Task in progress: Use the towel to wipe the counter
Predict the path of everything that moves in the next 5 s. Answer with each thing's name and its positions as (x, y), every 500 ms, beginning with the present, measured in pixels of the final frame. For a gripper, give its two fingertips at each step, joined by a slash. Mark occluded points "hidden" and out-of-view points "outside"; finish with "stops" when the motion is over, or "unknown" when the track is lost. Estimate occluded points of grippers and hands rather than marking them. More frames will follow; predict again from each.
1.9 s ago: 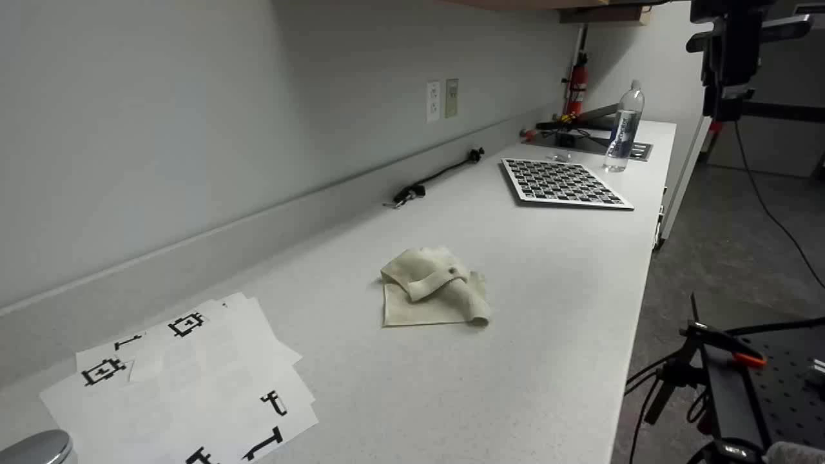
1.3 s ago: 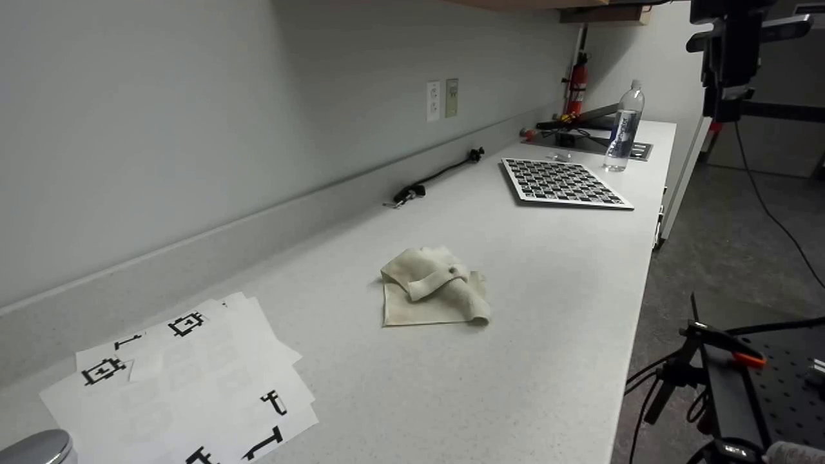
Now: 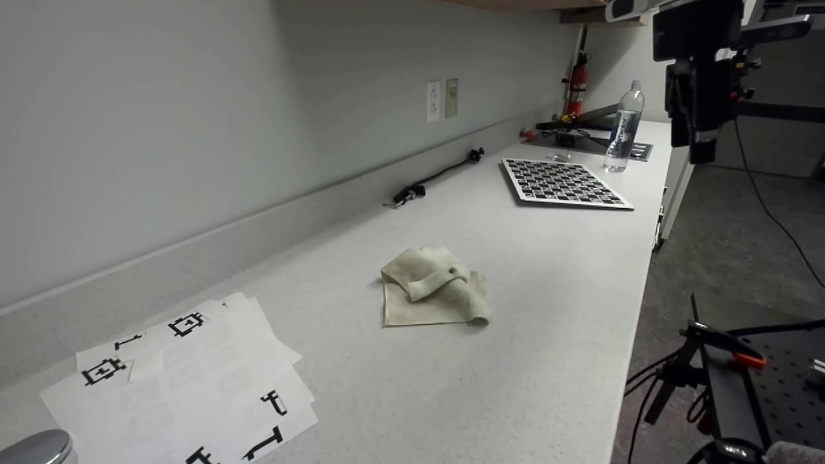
beige towel: (433, 289) (433, 289) (433, 289) (433, 289) (433, 289) (433, 289) (433, 289) (433, 289) (432, 289) (414, 305) (414, 341)
gripper: (682, 145)/(700, 161) (600, 163)/(611, 186) (547, 168)/(550, 191) (546, 170)/(549, 194) (519, 213)/(520, 239) (463, 235)/(458, 261) (447, 250)/(439, 276) (447, 263)/(439, 288) (441, 279)/(436, 293) (422, 289)/(421, 293) (413, 330)/(413, 334)

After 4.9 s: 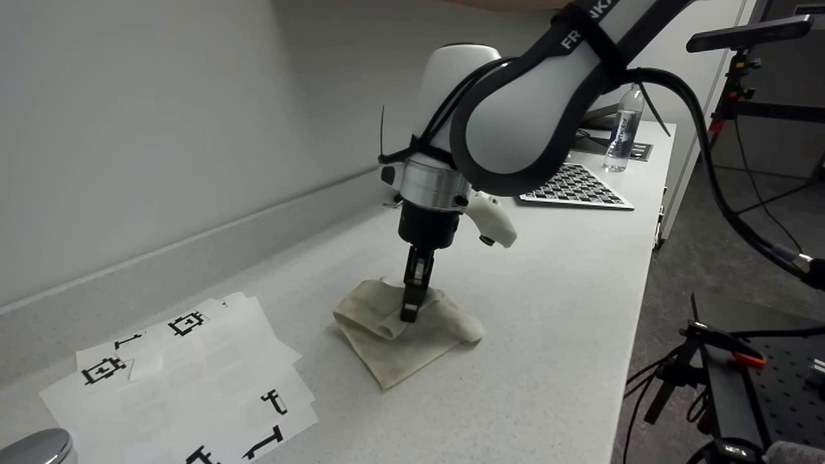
beige towel: (405, 329) (441, 373) (504, 402) (451, 366) (399, 330) (360, 304) (342, 290) (357, 300) (396, 350) (449, 371) (481, 379)
gripper: (408, 314)/(407, 318) (441, 362)/(442, 366) (505, 398)/(508, 402) (497, 386)/(500, 390) (416, 314)/(417, 318) (344, 272)/(343, 276) (359, 282)/(358, 286) (365, 293)/(363, 296) (400, 339)/(399, 343) (453, 358)/(453, 361) (486, 365)/(487, 368)

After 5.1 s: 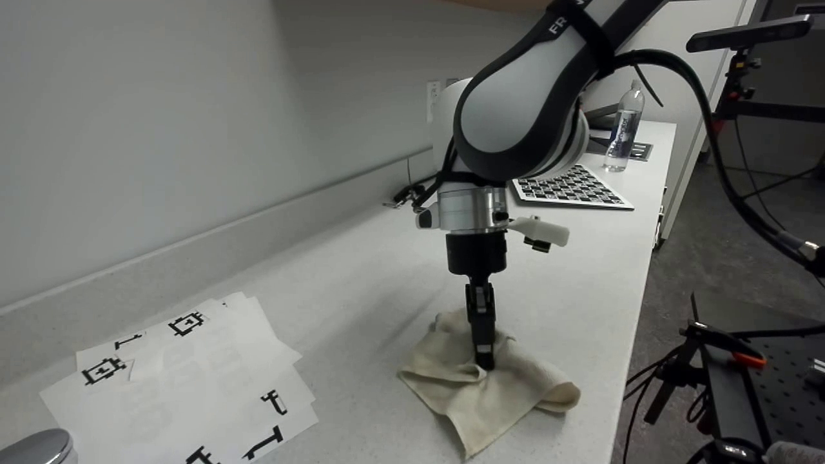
beige towel: (485, 380) (423, 340) (361, 299) (355, 299) (362, 309) (405, 347) (478, 384) (503, 393) (445, 353) (394, 319) (351, 293)
gripper: (485, 364)/(486, 368) (424, 320)/(424, 324) (365, 277)/(364, 281) (366, 289)/(364, 292) (371, 301)/(368, 303) (411, 333)/(409, 336) (476, 365)/(476, 368) (501, 374)/(502, 378) (447, 336)/(447, 340) (388, 292)/(387, 295) (361, 279)/(359, 282)

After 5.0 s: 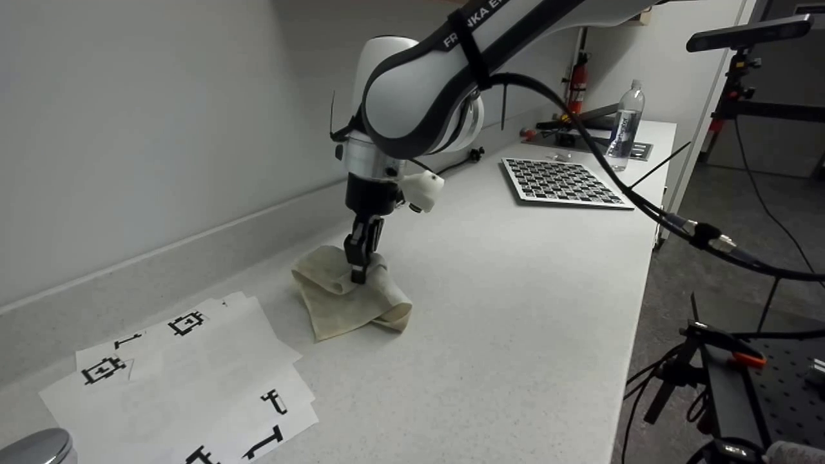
beige towel: (351, 293) (361, 302) (421, 344) (500, 389) (514, 381) (471, 342) (438, 314) (431, 318) stops
gripper: (361, 279)/(359, 282) (374, 293)/(372, 296) (418, 327)/(416, 330) (501, 369)/(501, 372) (513, 364)/(513, 366) (472, 324)/(471, 327) (441, 293)/(440, 297) (444, 273)/(442, 294) (459, 260)/(460, 289) (489, 246)/(494, 274) (518, 234)/(531, 262)

